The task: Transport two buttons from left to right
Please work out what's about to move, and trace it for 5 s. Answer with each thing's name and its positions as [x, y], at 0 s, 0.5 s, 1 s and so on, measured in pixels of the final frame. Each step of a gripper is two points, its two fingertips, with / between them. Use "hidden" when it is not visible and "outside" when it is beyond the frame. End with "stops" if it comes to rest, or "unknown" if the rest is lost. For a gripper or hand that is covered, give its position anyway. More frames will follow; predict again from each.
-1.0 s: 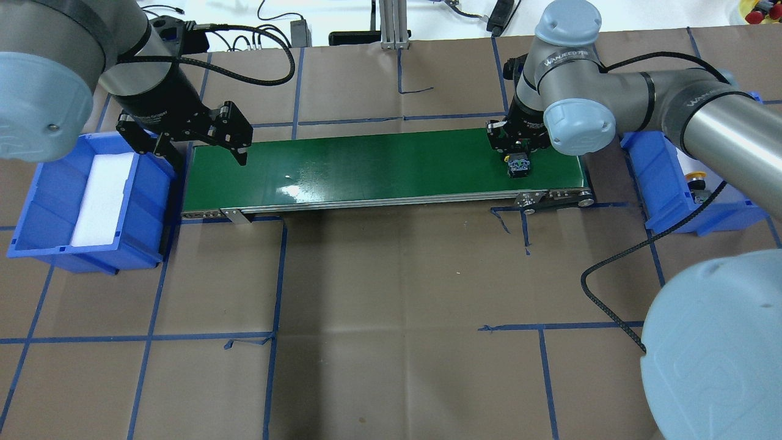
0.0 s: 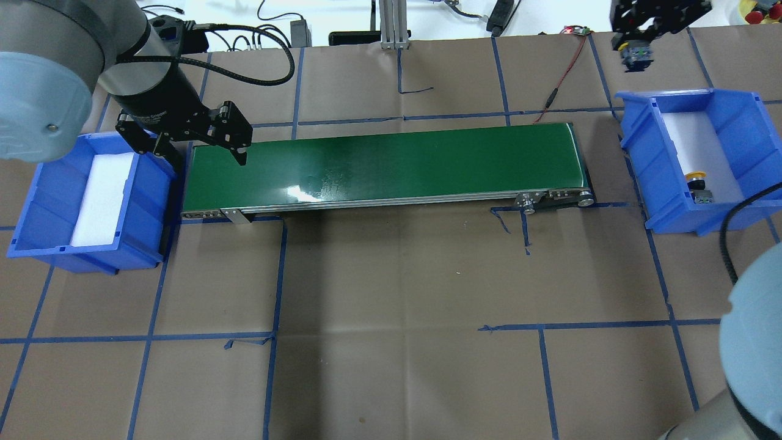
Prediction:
red-capped push button: [635, 54] [693, 67] [718, 93] [695, 126] [691, 132] [686, 138] stops
robot's right gripper: [616, 46]/[639, 47] [704, 45]/[726, 41] [700, 85]/[720, 83] [678, 124]/[697, 123] [675, 140]/[693, 139] [671, 133]/[701, 132] [682, 107]/[727, 106] [698, 59]/[755, 53] [619, 42]/[680, 30] [508, 88]/[570, 86] [515, 134]/[580, 133]

